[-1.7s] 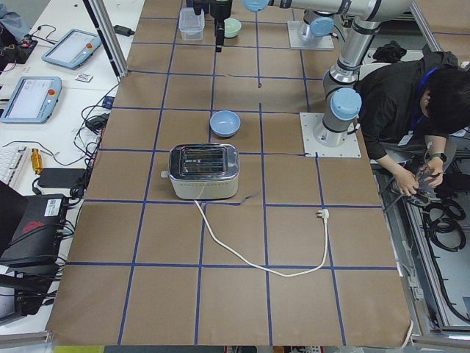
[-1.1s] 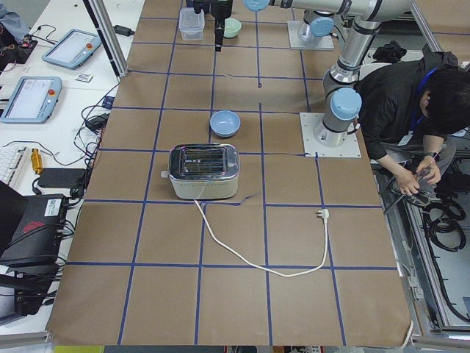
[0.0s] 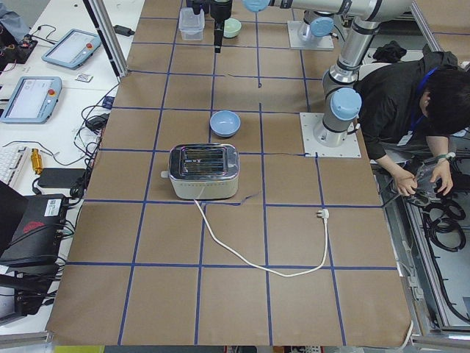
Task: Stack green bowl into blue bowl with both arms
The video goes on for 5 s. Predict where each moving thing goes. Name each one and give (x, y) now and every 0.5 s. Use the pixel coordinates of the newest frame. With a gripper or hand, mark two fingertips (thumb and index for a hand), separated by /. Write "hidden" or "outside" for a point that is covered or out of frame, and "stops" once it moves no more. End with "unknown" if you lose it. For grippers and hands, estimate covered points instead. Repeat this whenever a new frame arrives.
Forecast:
blue bowl: (225, 124) (225, 124) (225, 124) (225, 124) (225, 123) (224, 122) (223, 121) (222, 114) (219, 88) (223, 73) (232, 69)
hand on the left: (417, 185)/(414, 193) (418, 184)/(415, 193) (418, 184)/(416, 193) (419, 183)/(416, 192) (419, 182)/(416, 190) (421, 181)/(417, 190) (423, 181)/(418, 189) (427, 177)/(422, 186) (439, 160)/(437, 173) (435, 153)/(434, 165) (416, 154)/(412, 161)
hand on the right: (431, 181)/(438, 192) (426, 177)/(431, 187) (421, 173)/(424, 183) (423, 178)/(427, 187) (429, 184)/(433, 194) (429, 181)/(432, 191) (428, 178)/(432, 188) (427, 174)/(431, 185) (423, 169)/(428, 178) (427, 166)/(433, 174) (438, 166)/(443, 173)
robot's left gripper: (219, 54)/(220, 41) (220, 56)/(221, 42) (220, 57)/(221, 43) (226, 82)/(225, 67) (224, 122)/(224, 107) (226, 140)/(226, 126) (226, 141)/(227, 135) (221, 132)/(221, 131) (215, 104)/(215, 103) (227, 81)/(227, 80) (237, 79)/(237, 78)
robot's right gripper: outside outside outside outside outside outside outside (224, 17)/(225, 7) (227, 32)/(227, 22) (231, 37)/(230, 27) (231, 40)/(230, 30)

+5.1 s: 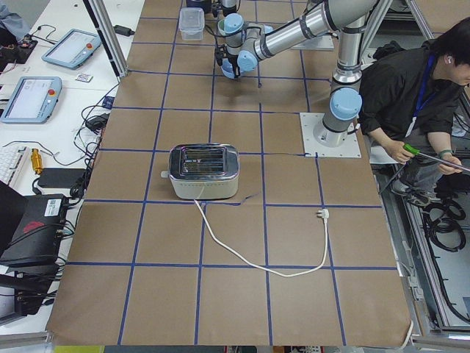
green bowl: (229, 28) hidden hidden hidden (222, 27) (225, 36) (229, 47) (232, 57) (233, 65) stops
hand on the left: (413, 154)/(408, 160) (415, 155)/(409, 161) (416, 154)/(409, 160) (415, 152)/(409, 157) (415, 150)/(408, 154) outside outside outside outside outside (464, 110)/(463, 120)
hand on the right: (440, 166)/(445, 173) (442, 169)/(448, 176) (443, 171)/(450, 177) (444, 171)/(450, 178) (445, 172)/(451, 178) (442, 173)/(446, 181) (438, 174)/(439, 184) (436, 174)/(436, 185) (436, 172)/(437, 183) (440, 171)/(440, 181) (449, 165)/(447, 172)
robot's left gripper: (237, 79)/(237, 78) (236, 80)/(234, 73) (222, 81)/(219, 66) (212, 75)/(214, 61) (217, 57)/(219, 43) (218, 59)/(220, 45) (220, 61)/(221, 46) stops
robot's right gripper: (231, 40)/(230, 30) (232, 40)/(232, 34) (232, 35)/(232, 34) (225, 28)/(225, 28) (220, 33)/(220, 33) (223, 54)/(223, 53) (227, 63)/(227, 62) (229, 68)/(229, 67) (229, 71)/(230, 69) (222, 70)/(226, 59) (208, 42)/(213, 31)

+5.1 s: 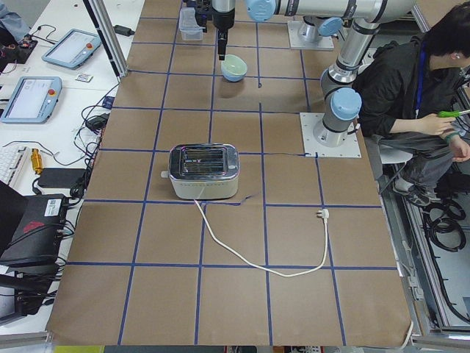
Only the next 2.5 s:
hand on the left: (455, 118)/(452, 127) (445, 116)/(444, 124) (436, 114)/(436, 120) (429, 101)/(431, 106) (439, 37)/(443, 40) (439, 32)/(443, 34)
hand on the right: (457, 154)/(453, 160) outside outside outside (424, 56)/(427, 51) outside
robot's right gripper: (206, 36)/(211, 25) (212, 9)/outside (226, 2)/outside outside stops

